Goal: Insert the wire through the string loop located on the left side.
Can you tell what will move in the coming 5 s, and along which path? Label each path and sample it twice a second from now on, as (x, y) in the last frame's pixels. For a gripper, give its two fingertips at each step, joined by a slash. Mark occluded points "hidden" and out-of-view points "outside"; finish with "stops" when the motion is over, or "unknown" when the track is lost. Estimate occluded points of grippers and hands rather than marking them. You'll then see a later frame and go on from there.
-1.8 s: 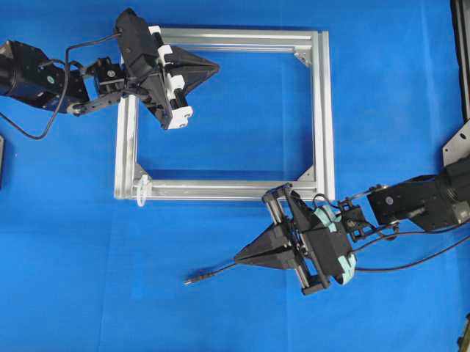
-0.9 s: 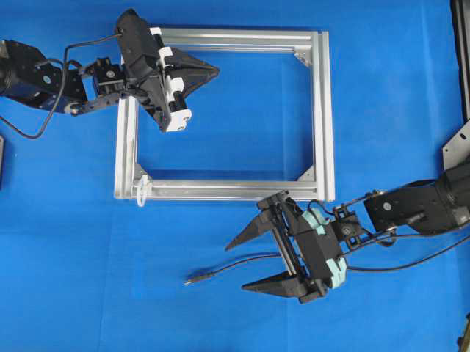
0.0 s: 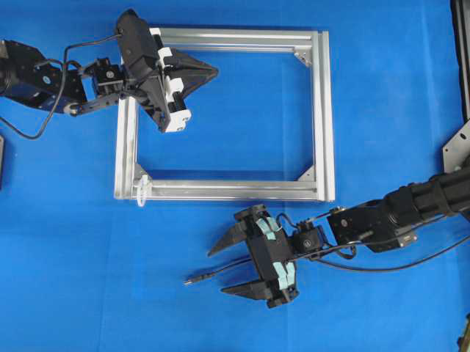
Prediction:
black wire with plug: (329, 264) (329, 265) (328, 265) (328, 264) (328, 263) (328, 263) (328, 262) (328, 252) (325, 234) (322, 215) (313, 221)
robot's left gripper: (218, 70)/(219, 73) (217, 72)/(218, 75) (217, 73)/(218, 76) (218, 76)/(219, 79) (218, 76)/(219, 79) stops
robot's right gripper: (223, 296)/(211, 256) (220, 275)/(220, 274) (217, 276)/(217, 275) (221, 273)/(221, 272) (222, 273)/(222, 272) (222, 273)/(222, 272) (222, 273)/(222, 272) (222, 248)/(222, 247) (221, 195)/(221, 194) (214, 195)/(214, 194) (187, 200)/(187, 199)

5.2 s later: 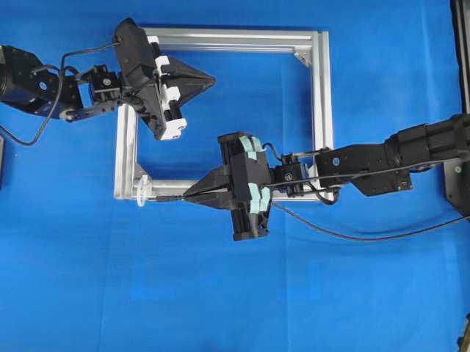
black wire with plug: (308, 224) (308, 224) (308, 224) (308, 224) (308, 223) (305, 222) (297, 220) (290, 221) stops
robot's left gripper: (215, 79)/(216, 82) (215, 79)/(216, 82) (215, 79)/(216, 82) (215, 79)/(216, 82) (213, 80)/(214, 83) (213, 80)/(214, 83) (213, 82)/(214, 85) (210, 84)/(211, 87) (200, 85)/(201, 88) (130, 97)/(131, 100) (111, 120)/(112, 123)
robot's right gripper: (187, 199)/(187, 198) (187, 199)/(187, 198) (187, 199)/(187, 198) (187, 199)/(187, 198) (187, 199)/(187, 198) (182, 199)/(182, 198) (163, 195)/(163, 194) (143, 194)/(143, 193) stops

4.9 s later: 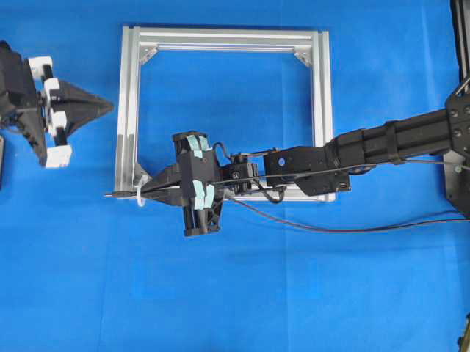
robot's left gripper: (111, 106)/(111, 109) (91, 178)/(90, 182) (82, 187)/(81, 190) (87, 169)/(76, 209) (92, 167)/(78, 215) (125, 176)/(115, 221) (127, 177)/(119, 218) (124, 186)/(123, 193) (125, 181)/(124, 188) stops
robot's right gripper: (141, 193)/(141, 192) (141, 193)/(141, 192) (141, 193)/(141, 192) (141, 193)/(141, 192) (141, 193)/(141, 192) (141, 193)/(141, 192) (141, 193)/(141, 192) (141, 192)/(141, 191) (145, 191)/(145, 190) (148, 218)/(147, 171) (148, 217)/(148, 171)

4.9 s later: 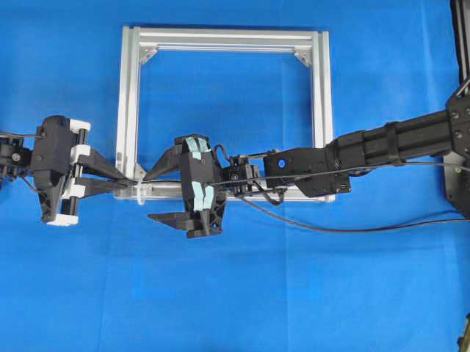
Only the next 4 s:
black wire with plug: (286, 221) (275, 219) (269, 224) (263, 229) (257, 235) (270, 229) stops
robot's left gripper: (126, 181)/(125, 188) (105, 179)/(104, 186) (72, 174)/(71, 182) (66, 172)/(64, 180) (68, 167)/(64, 184) (71, 151)/(62, 195) (70, 144)/(60, 191) (64, 133)/(51, 183) (64, 132)/(51, 183)
robot's right gripper: (148, 217)/(147, 171) (151, 214)/(151, 167) (151, 215)/(151, 168) (152, 215)/(151, 168) (152, 215)/(151, 168) (152, 215)/(151, 168) (147, 210)/(147, 159) (146, 203)/(146, 148) (146, 203)/(146, 148)

